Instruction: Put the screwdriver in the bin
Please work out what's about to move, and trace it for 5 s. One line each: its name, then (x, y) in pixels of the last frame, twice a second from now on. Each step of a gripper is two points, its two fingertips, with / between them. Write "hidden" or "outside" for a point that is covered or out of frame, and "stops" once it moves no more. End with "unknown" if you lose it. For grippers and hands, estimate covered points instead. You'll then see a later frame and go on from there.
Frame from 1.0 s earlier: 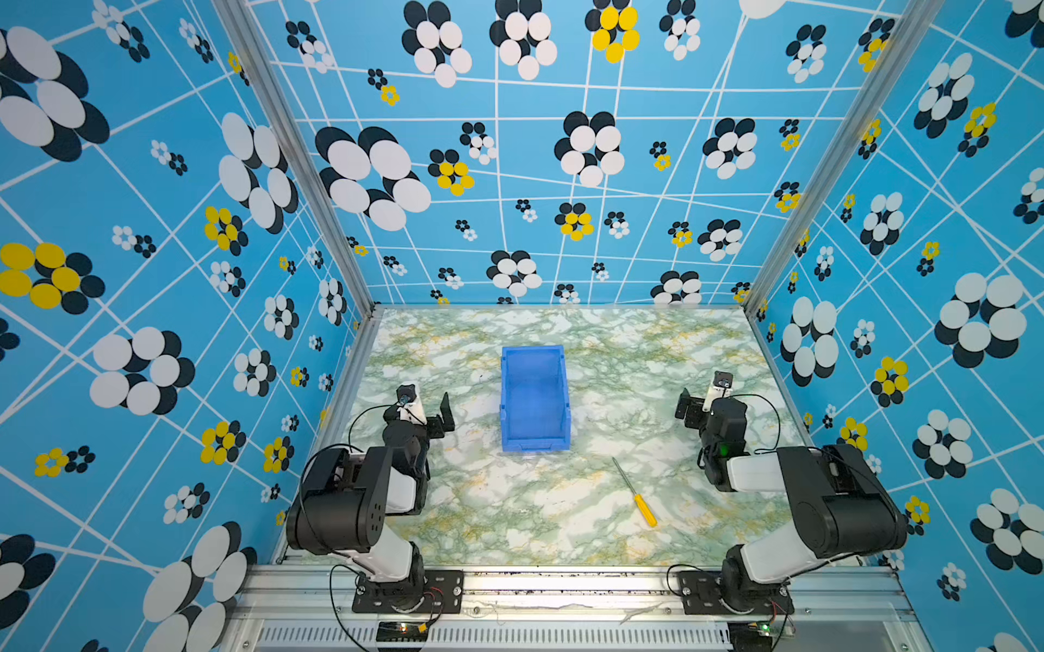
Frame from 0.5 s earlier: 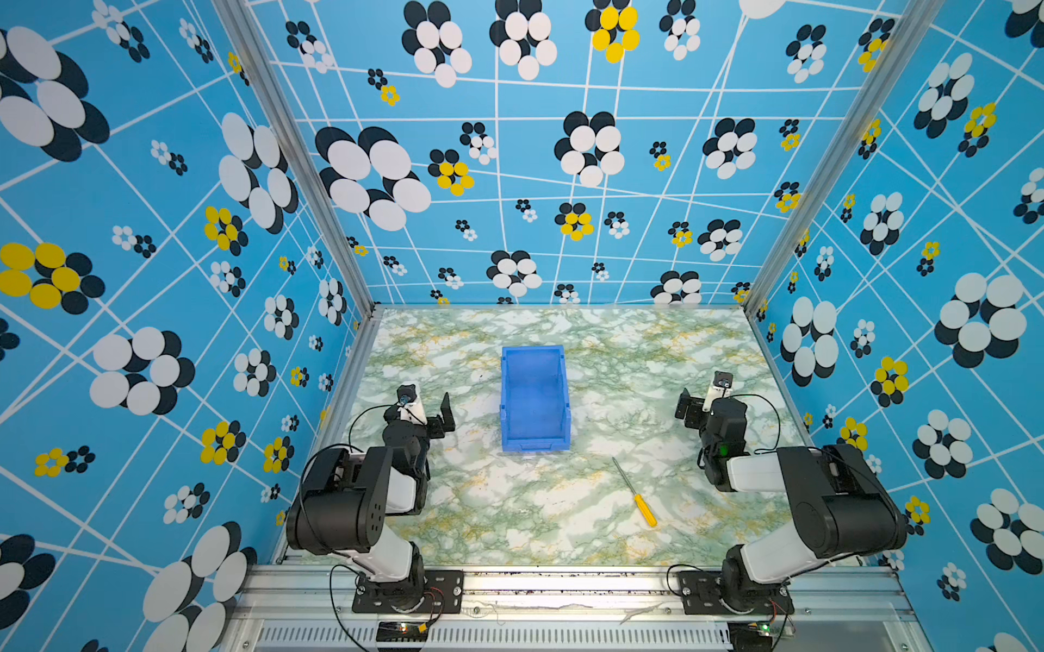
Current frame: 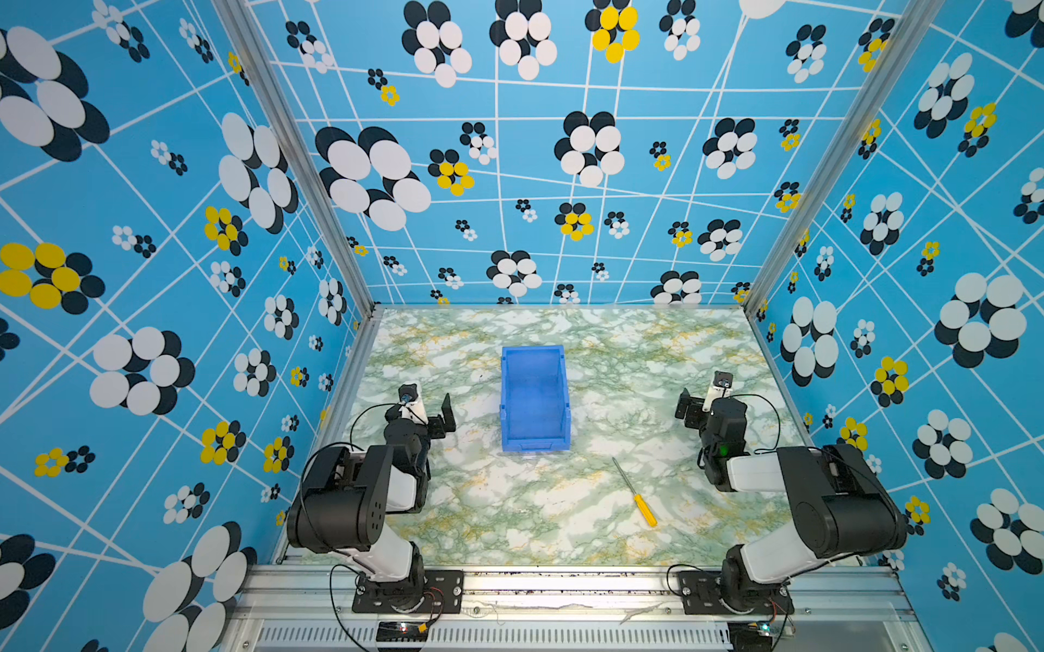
yellow-handled screwdriver: (636, 494) (636, 494) (636, 494) (636, 494) (636, 494) (636, 494) (636, 494) (636, 494) (638, 492) (631, 480) (601, 445)
left gripper: (409, 390)/(447, 403) (411, 386)/(449, 401) (421, 349)/(454, 385) (437, 342)/(463, 396) (460, 354)/(478, 412) (462, 352)/(481, 412) (463, 349)/(483, 409) (466, 349)/(483, 409) (472, 359)/(486, 419) (474, 363)/(488, 423) (478, 367)/(490, 429)
right gripper: (723, 380)/(682, 401) (731, 372)/(687, 396) (729, 370)/(677, 404) (677, 417)/(648, 466) (654, 474)/(638, 504) (652, 496)/(637, 512) (651, 502)/(639, 512) (649, 504)/(638, 510) (651, 502)/(639, 509) (644, 489)/(632, 496) (613, 455)/(601, 462)

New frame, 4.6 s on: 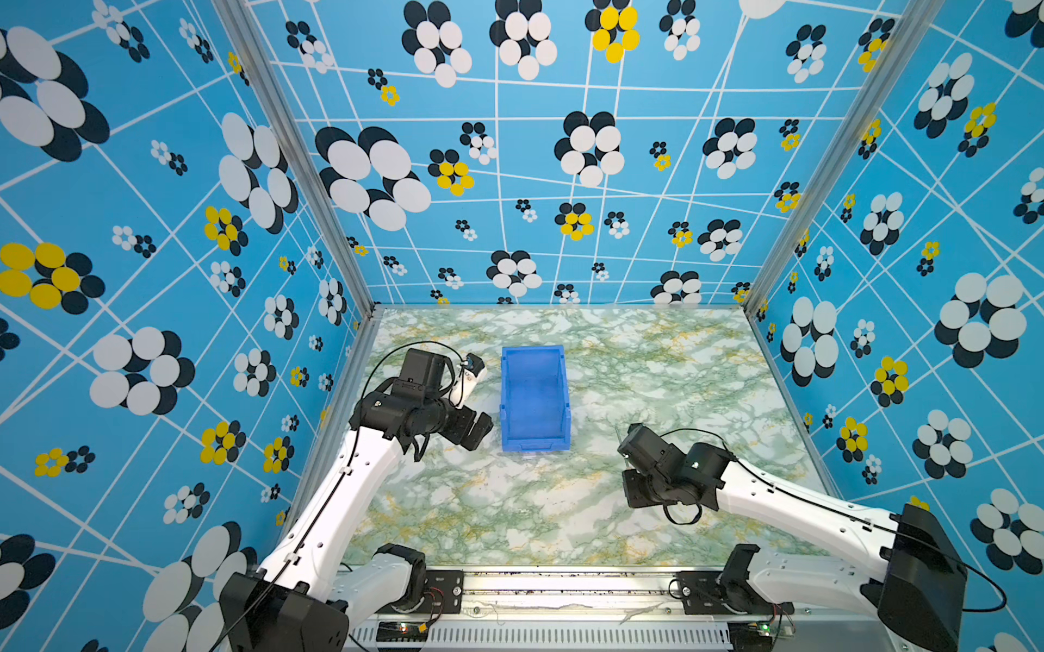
yellow-handled screwdriver: (628, 474) (594, 438) (560, 407) (535, 400) (528, 404) hidden hidden (525, 414) stops
left gripper: (475, 363)/(488, 424) (478, 368)/(490, 430) (481, 372)/(492, 436) (479, 372)/(491, 437) (478, 372)/(491, 437) (478, 372)/(491, 437) (478, 372)/(491, 437) (480, 372)/(494, 435) (463, 358)/(481, 419) (437, 366)/(464, 416) (403, 388)/(444, 423)
right gripper: (641, 484)/(630, 491) (606, 448)/(594, 454) (571, 417)/(560, 423) (545, 408)/(533, 415) (537, 412)/(525, 418) (533, 416)/(522, 422) (533, 416)/(522, 422) (538, 412)/(517, 422) (542, 383)/(522, 399) (600, 372)/(571, 393) (694, 372)/(650, 400)

